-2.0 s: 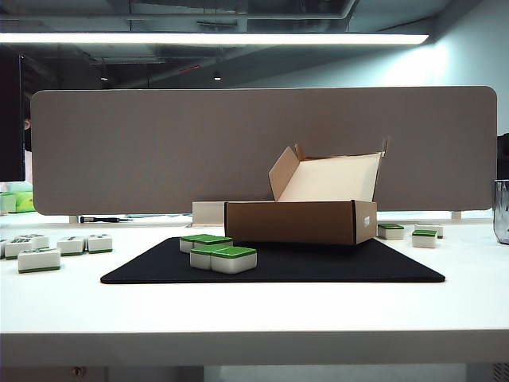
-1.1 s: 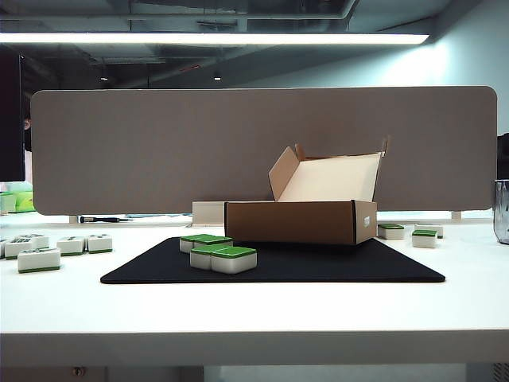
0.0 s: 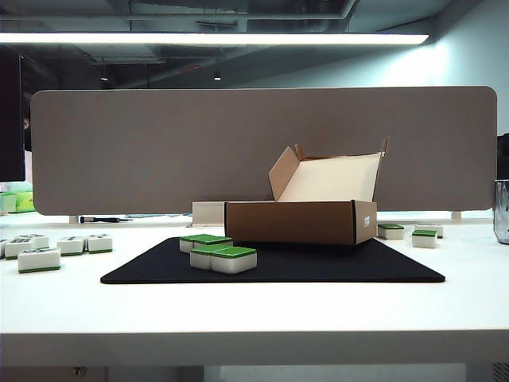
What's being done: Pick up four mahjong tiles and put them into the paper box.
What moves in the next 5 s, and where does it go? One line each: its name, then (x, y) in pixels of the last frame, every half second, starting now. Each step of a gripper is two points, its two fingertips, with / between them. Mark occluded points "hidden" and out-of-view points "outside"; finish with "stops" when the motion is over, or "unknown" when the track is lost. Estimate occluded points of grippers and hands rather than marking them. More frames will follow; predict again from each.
robot's left gripper: outside outside outside outside outside (11, 0)/outside (112, 53)/(113, 52) (170, 115)/(171, 114) (204, 167)/(205, 167) (211, 221)/(236, 221) (200, 240)/(245, 249)

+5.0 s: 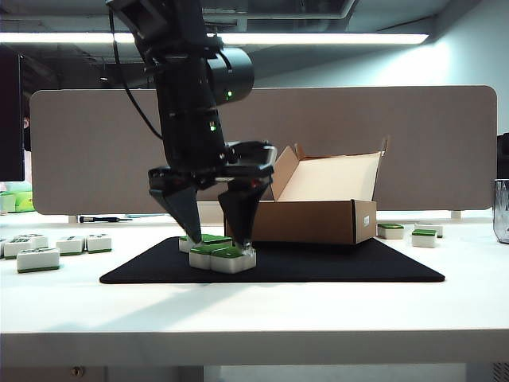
green and white mahjong tile: (234, 260) (233, 258) (269, 163) (284, 206) (296, 224) hidden hidden hidden hidden hidden hidden
green and white mahjong tile: (211, 257) (210, 255) (248, 164) (267, 206) (278, 223) hidden hidden hidden hidden hidden hidden
green and white mahjong tile: (213, 246) (213, 246) (213, 246) (213, 246) (203, 250) (200, 251) stops
robot's left gripper: (200, 240)/(245, 249) (208, 260)/(242, 268) (250, 166)/(283, 166) (268, 208)/(300, 212) (281, 229)/(316, 232) (293, 245)/(328, 250) (289, 246)/(331, 252) (280, 173)/(328, 173) (167, 166)/(193, 171) (178, 221)/(196, 229) (191, 243)/(208, 253)

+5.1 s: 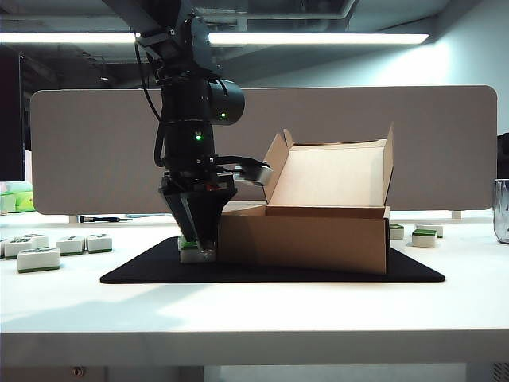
green and white mahjong tile: (199, 251) (199, 252) (199, 232) (226, 193) (285, 198) hidden hidden hidden hidden hidden hidden
green and white mahjong tile: (196, 244) (196, 244) (196, 244) (196, 244) (196, 244) (196, 244) (196, 244) (196, 244) (196, 244) (196, 244) (199, 219)
robot's left gripper: (194, 243)/(208, 252) (197, 251)/(206, 257) (183, 238)/(190, 243) (217, 186)/(230, 189) (274, 214)/(289, 218) (284, 227)/(300, 231) (285, 224)/(307, 229) (272, 183)/(300, 187) (197, 191)/(222, 194) (185, 226)/(206, 235) (190, 244)/(200, 249)

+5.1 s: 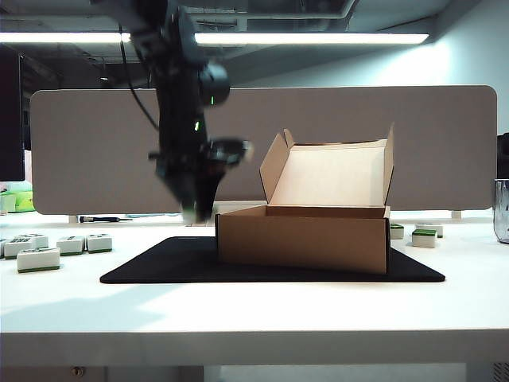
green and white mahjong tile: (200, 213) (294, 181) (313, 216) hidden hidden hidden hidden hidden hidden hidden hidden
robot's left gripper: (193, 221)/(205, 224) (292, 180)/(307, 181) (307, 224)/(323, 227) (304, 229)/(327, 233) (310, 200)/(334, 202) (230, 90)/(250, 91) (96, 20)/(98, 20) outside outside outside outside

